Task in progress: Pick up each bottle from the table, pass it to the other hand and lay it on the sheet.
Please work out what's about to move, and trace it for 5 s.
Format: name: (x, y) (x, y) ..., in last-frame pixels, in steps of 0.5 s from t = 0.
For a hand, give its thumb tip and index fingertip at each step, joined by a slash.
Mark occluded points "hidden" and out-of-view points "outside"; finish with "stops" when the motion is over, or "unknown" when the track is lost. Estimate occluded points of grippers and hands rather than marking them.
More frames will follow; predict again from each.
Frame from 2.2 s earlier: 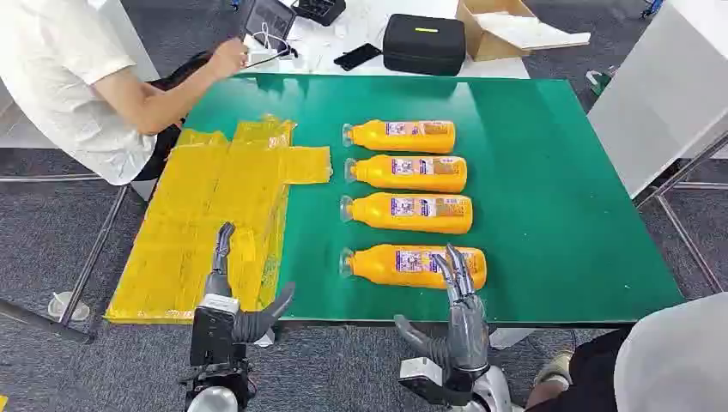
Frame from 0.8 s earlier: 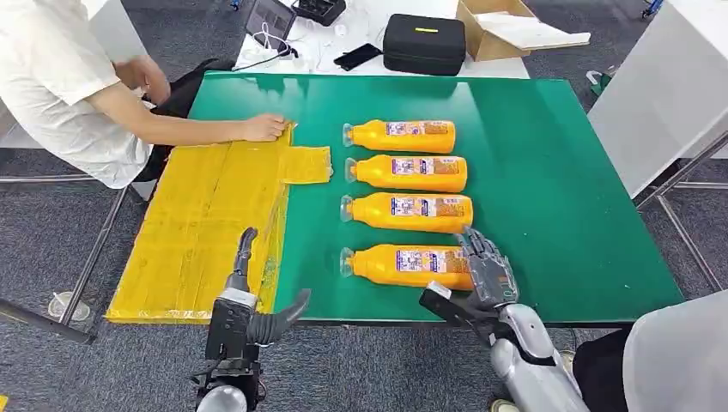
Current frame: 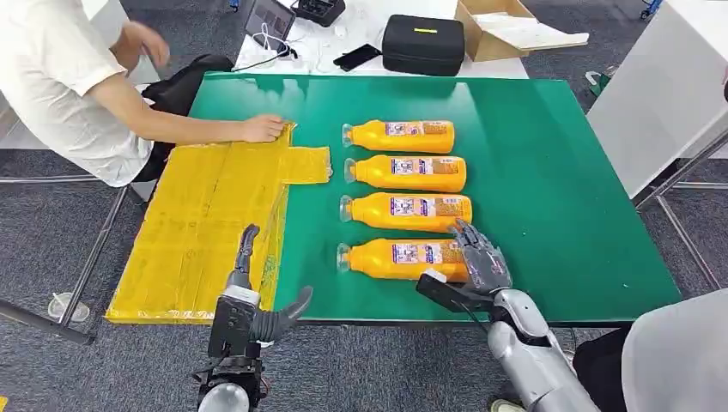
orange detergent bottle: (412, 259) (411, 247) (410, 243) (387, 240) (359, 241) (317, 254) (286, 263) (265, 253) (227, 234) (200, 217) (211, 229)
white handheld scanner: hidden (722, 91) hidden hidden hidden hidden hidden hidden hidden (611, 203) (587, 212)
left robot hand: (309, 287)/(257, 226) (311, 286)/(259, 226) (312, 285)/(258, 224) (322, 296)/(279, 245) (328, 296)/(296, 251) (324, 281)/(296, 237) (316, 269)/(293, 229) (299, 257)/(276, 226) (269, 239)/(239, 209) (220, 236)/(201, 189) (233, 243)/(219, 201)
right robot hand: (431, 279)/(454, 225) (434, 271)/(448, 229) (435, 269)/(447, 231) (416, 283)/(426, 236) (389, 292)/(403, 239) (350, 305)/(364, 249) (321, 315)/(336, 253) (322, 310)/(345, 241) (375, 292)/(412, 233) (554, 261)/(605, 236) (508, 272)/(569, 227)
left person's left hand: (155, 55)/(166, 60) (176, 100)/(183, 107) (181, 111)/(187, 118) stops
right person's hand with red bracelet: outside outside outside outside outside outside outside outside outside (574, 141)/(555, 160) (560, 162)/(541, 180)

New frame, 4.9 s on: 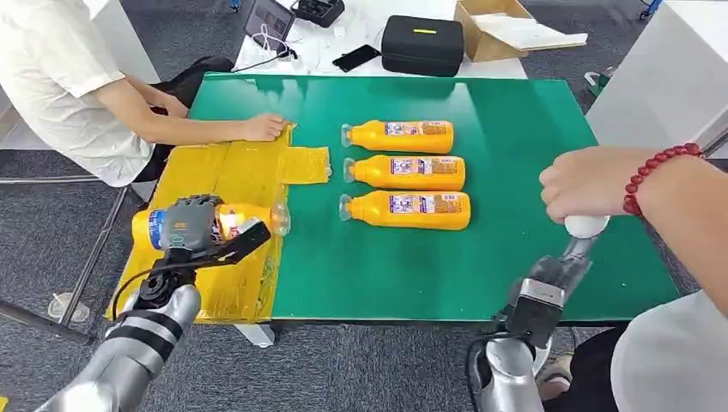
orange detergent bottle: (209, 226) (218, 239) (218, 233) (216, 237) (217, 239) (219, 239) (220, 239) (220, 239) (224, 213) (234, 147) (246, 130)
orange detergent bottle: (408, 209) (408, 209) (408, 209) (408, 209) (409, 214) (410, 238) (418, 250) (420, 248) (423, 248) (431, 248) (431, 238)
white handheld scanner: (586, 211) (589, 217) (612, 221) (664, 203) (713, 188) hidden hidden hidden hidden hidden hidden
left robot hand: (231, 241)/(216, 198) (240, 249)/(232, 214) (240, 254)/(232, 200) (230, 267)/(233, 205) (234, 265)/(233, 200) (252, 251)/(224, 179) (271, 243)/(219, 179) (275, 246)/(215, 187) (282, 251)/(226, 191) (297, 262)/(249, 203) (296, 258)/(248, 203)
right robot hand: (519, 281)/(578, 236) (466, 238)/(533, 193) (441, 232)/(523, 189) (435, 231)/(515, 190) (429, 235)/(503, 190) (406, 256)/(457, 198) (408, 277)/(432, 216) (418, 282)/(439, 226) (420, 275)/(443, 224) (428, 261)/(456, 217) (432, 257)/(458, 222)
left person's right hand: (276, 117)/(287, 123) (276, 117)/(287, 123) (277, 119)/(287, 125) (286, 131)/(292, 141) (326, 180)/(324, 201) (347, 217)/(340, 237) (352, 221)/(344, 249) (286, 212)/(280, 235) (211, 194)/(205, 214) (238, 127)/(243, 150) (235, 79)/(241, 84)
right person's hand with red bracelet: (561, 159)/(541, 178) (557, 173)/(541, 191) (576, 180)/(563, 199) (630, 147)/(613, 164) (708, 96)/(678, 118) outside outside outside outside outside outside

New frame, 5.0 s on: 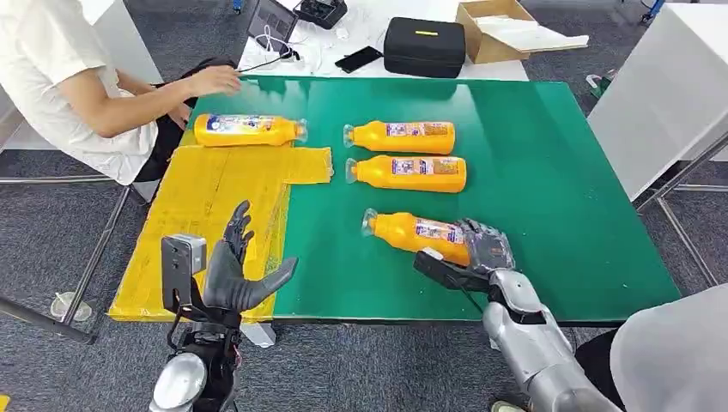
orange detergent bottle: (431, 238) (430, 234) (421, 232) (374, 234) (360, 241) (347, 247) (335, 252) (333, 249) (332, 246) (302, 236) (253, 221)
left robot hand: (296, 258)/(248, 203) (301, 258)/(256, 200) (316, 269)/(276, 209) (366, 329)/(347, 262) (362, 308)/(329, 251) (357, 287)/(310, 240) (353, 269)/(296, 231) (350, 261)/(295, 229) (346, 254)/(295, 228) (321, 243)/(270, 216) (282, 231)/(230, 196)
right robot hand: (432, 257)/(458, 222) (437, 253)/(458, 221) (431, 255)/(447, 223) (383, 281)/(398, 231) (372, 288)/(385, 237) (360, 296)/(371, 242) (350, 301)/(360, 246) (348, 296)/(360, 243) (347, 292)/(359, 240) (367, 284)/(385, 232) (403, 273)/(430, 219)

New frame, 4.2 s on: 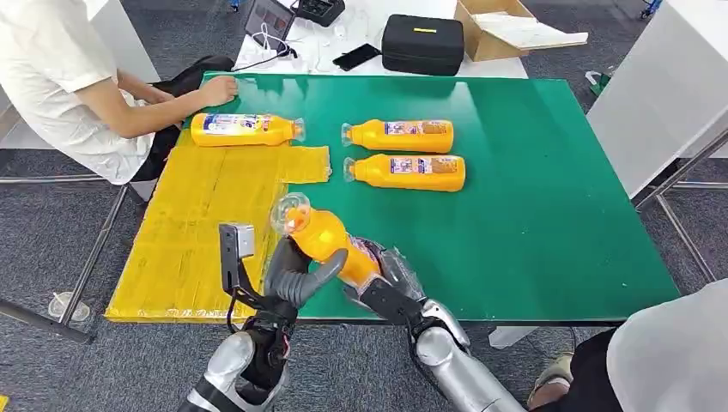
orange detergent bottle: (331, 245) (282, 230) (234, 215) (202, 201) (227, 211) (247, 219) (251, 221) (259, 220) stops
orange detergent bottle: (407, 173) (407, 173) (407, 173) (407, 173) (407, 173) (407, 173) (407, 173) (407, 173) (407, 173) (410, 183) (417, 212)
white handheld scanner: hidden hidden hidden (689, 186) (684, 181) (678, 179) (677, 186) (697, 188) hidden hidden (722, 38)
left robot hand: (345, 250)/(295, 228) (305, 238)/(254, 208) (266, 226)/(214, 189) (235, 226)/(190, 168) (257, 232)/(238, 185) (275, 237)/(277, 199) (280, 244)/(281, 200) (280, 257)/(281, 197) (294, 248)/(280, 188) (307, 241)/(275, 180) (308, 245)/(266, 182)
right robot hand: (346, 290)/(358, 239) (382, 280)/(403, 227) (417, 269)/(448, 215) (452, 257)/(490, 203) (445, 253)/(479, 198) (438, 250)/(468, 193) (433, 249)/(460, 193) (429, 248)/(455, 192) (431, 253)/(457, 196) (426, 261)/(455, 204) (409, 266)/(441, 210)
left person's right hand: (232, 81)/(238, 89) (232, 81)/(238, 89) (232, 81)/(238, 89) (232, 81)/(238, 89) (232, 81)/(238, 89) (232, 81)/(238, 89) (232, 81)/(238, 89) (225, 74)/(231, 82) outside outside (370, 212)/(367, 228)
right person's hand with red bracelet: outside outside outside (647, 115)/(626, 137) (638, 121)/(618, 143) (629, 129)/(610, 150) (625, 137)/(609, 158) (676, 125)/(660, 144) outside outside outside

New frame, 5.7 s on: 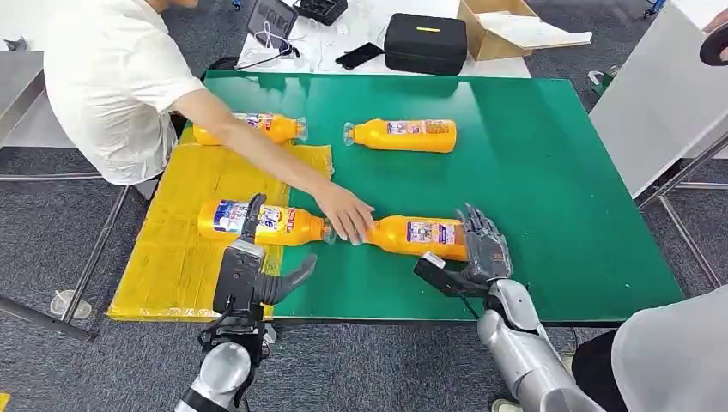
orange detergent bottle: (264, 223) (249, 208) (239, 160) stops
orange detergent bottle: (424, 237) (424, 237) (423, 236) (424, 227) (424, 224) (415, 227) (392, 233) (372, 238) (352, 243) (344, 244) (347, 239)
white handheld scanner: (718, 47) (708, 59) (710, 71) (719, 64) hidden hidden hidden hidden hidden hidden hidden
left robot hand: (315, 256)/(264, 196) (315, 253)/(265, 192) (315, 250)/(265, 188) (319, 249)/(270, 187) (323, 248)/(274, 187) (335, 257)/(289, 196) (360, 281)/(323, 217) (369, 279)/(331, 224) (369, 261)/(320, 223) (372, 246)/(316, 218) (374, 242)/(326, 211)
right robot hand: (423, 262)/(458, 211) (422, 255)/(452, 207) (422, 252)/(445, 204) (427, 243)/(447, 208) (429, 240)/(448, 209) (420, 248)/(438, 213) (394, 268)/(414, 224) (374, 281)/(394, 232) (359, 289)/(376, 238) (349, 293)/(370, 243) (349, 291)/(372, 237)
left person's right hand: (373, 209)/(373, 231) (315, 208)/(309, 224) (300, 154)/(292, 167) (249, 93)/(251, 101) (233, 76)/(239, 83) stops
right person's hand with red bracelet: (723, 56)/(704, 30) (701, 74)/(687, 49) (702, 86)/(694, 56) outside outside outside outside outside outside outside outside

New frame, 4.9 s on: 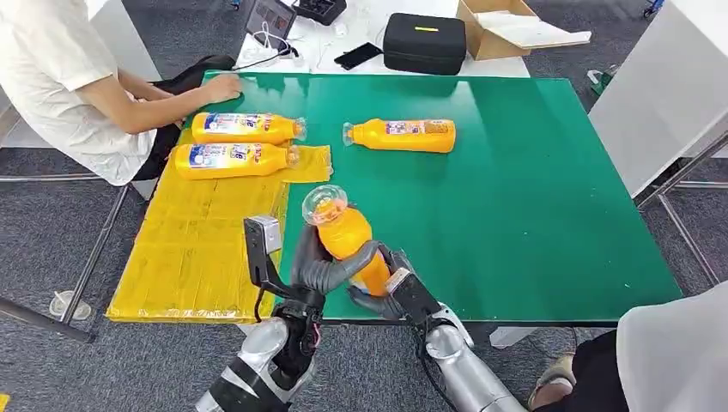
orange detergent bottle: (348, 240) (344, 237) (290, 233) (236, 228) (228, 232) (229, 236) (226, 241) (223, 246) stops
orange detergent bottle: (400, 137) (400, 137) (400, 137) (400, 137) (400, 137) (400, 136) (401, 135) (403, 137) (407, 138) (407, 170) (404, 209)
white handheld scanner: hidden hidden hidden (679, 186) (668, 195) (660, 203) (666, 206) (673, 207) hidden hidden hidden
left robot hand: (375, 244)/(322, 213) (371, 238)/(345, 204) (322, 239)/(305, 200) (273, 240)/(265, 196) (266, 243)/(263, 202) (268, 246)/(267, 205) (269, 252)/(263, 203) (278, 252)/(258, 196) (292, 233)/(264, 181) (300, 235)/(263, 179) (307, 244)/(260, 180)
right robot hand: (350, 291)/(374, 242) (342, 289)/(364, 216) (422, 279)/(454, 211) (502, 269)/(544, 206) (486, 258)/(537, 202) (451, 249)/(510, 197) (433, 246)/(498, 195) (431, 248)/(493, 199) (429, 252)/(490, 202) (424, 260)/(474, 208) (419, 268)/(455, 215)
left person's right hand: (235, 79)/(242, 86) (235, 79)/(242, 86) (240, 67)/(247, 76) (245, 55)/(252, 65) (299, 86)/(308, 88) (341, 118)/(353, 112) (344, 131)/(359, 122) (349, 132)/(363, 129) (359, 128)/(367, 143) (355, 159)/(364, 171) (347, 198)/(360, 202)
right person's hand with red bracelet: outside outside outside (640, 123)/(621, 146) (626, 137)/(608, 158) (613, 148)/(596, 170) (614, 151)/(598, 173) (623, 151)/(606, 174) outside outside outside

